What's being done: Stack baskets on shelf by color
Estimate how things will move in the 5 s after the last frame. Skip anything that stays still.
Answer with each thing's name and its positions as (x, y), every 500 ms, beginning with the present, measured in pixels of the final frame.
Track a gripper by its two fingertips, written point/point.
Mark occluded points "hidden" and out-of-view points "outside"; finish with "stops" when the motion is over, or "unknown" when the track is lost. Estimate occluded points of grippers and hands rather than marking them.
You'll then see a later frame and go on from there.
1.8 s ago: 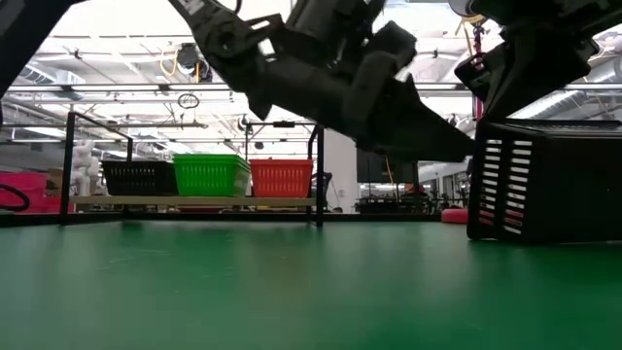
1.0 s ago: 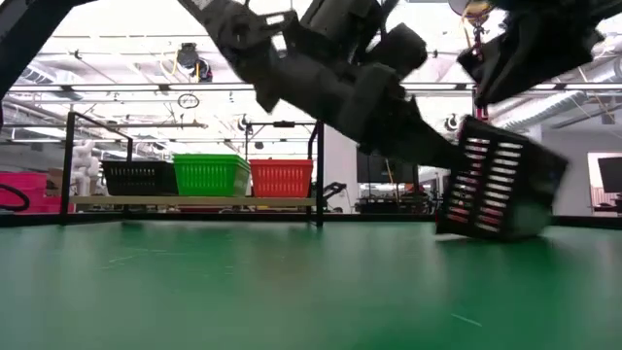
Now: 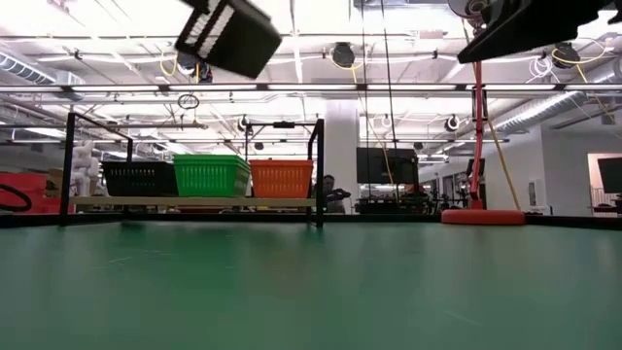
black plastic basket: (229, 34) (179, 76) (149, 117) (144, 141) (139, 155) (138, 168) (139, 176) stops
robot's left gripper: (212, 12)/(211, 12) (174, 62)/(174, 62) (146, 102)/(145, 102) (139, 129)/(139, 129) (139, 144)/(138, 145) (142, 142)/(138, 148) (165, 109)/(167, 114) (222, 74)/(226, 72) (235, 58)/(240, 54) (248, 59)/(254, 53) (248, 57)/(253, 52)
robot's right gripper: (466, 48)/(458, 52) (463, 60)/(455, 62) (463, 60)/(455, 62) (459, 51)/(452, 54) (460, 52)/(453, 54) (459, 50)/(452, 53) (466, 22)/(456, 39) outside outside outside outside

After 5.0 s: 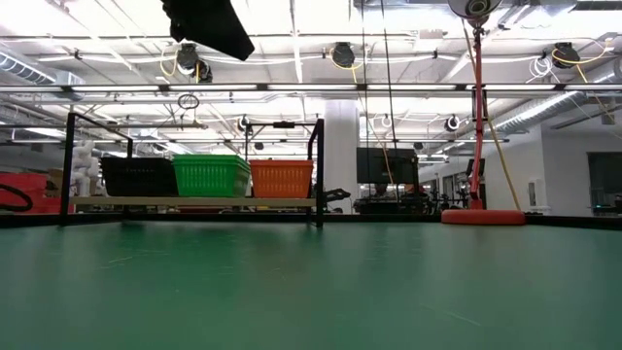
orange plastic basket: hidden hidden hidden hidden hidden (416, 66) (338, 56) (298, 87) (284, 109) (281, 133) (281, 147)
robot's left gripper: (248, 57)/(253, 52) (248, 57)/(253, 51) (248, 57)/(253, 51) (248, 56)/(253, 51) (248, 55)/(252, 49) (241, 47)/(244, 41) (209, 40)/(211, 38) (197, 45)/(200, 45) (196, 52)/(200, 53) stops
robot's right gripper: outside outside outside outside outside (438, 42)/(438, 43) (338, 39)/(338, 39) (297, 72)/(297, 72) (283, 98)/(283, 98) (279, 126)/(279, 126) (281, 147)/(281, 147)

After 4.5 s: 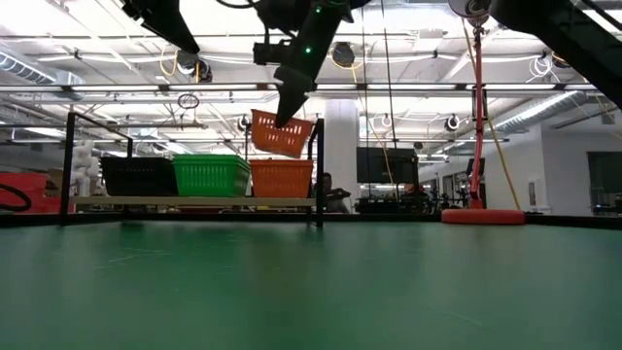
orange plastic basket: (281, 133) (281, 147) (280, 160) (280, 174) stops
robot's left gripper: (196, 53)/(199, 53) (196, 53)/(199, 53) (196, 53)/(199, 53) (200, 44)/(204, 43) (238, 9)/(238, 8) (202, 52)/(202, 52) (181, 75)/(180, 75) (158, 78)/(158, 78) (147, 54)/(146, 54) (138, 46)/(137, 46) (128, 32)/(127, 32)
robot's right gripper: (279, 126)/(279, 126) (281, 147)/(281, 147) (275, 148)/(276, 147) (277, 62)/(277, 65) outside (440, 69)/(440, 69) (469, 94)/(469, 94) (480, 91)/(480, 91) (491, 68)/(491, 68) (496, 71)/(496, 71) (487, 87)/(487, 87)

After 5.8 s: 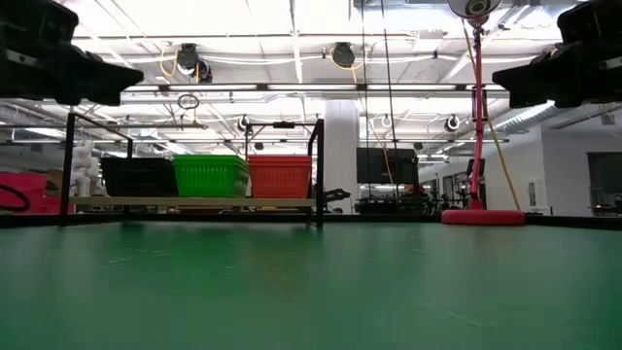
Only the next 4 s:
robot's left gripper: (140, 73)/(140, 73) (151, 93)/(151, 93) stops

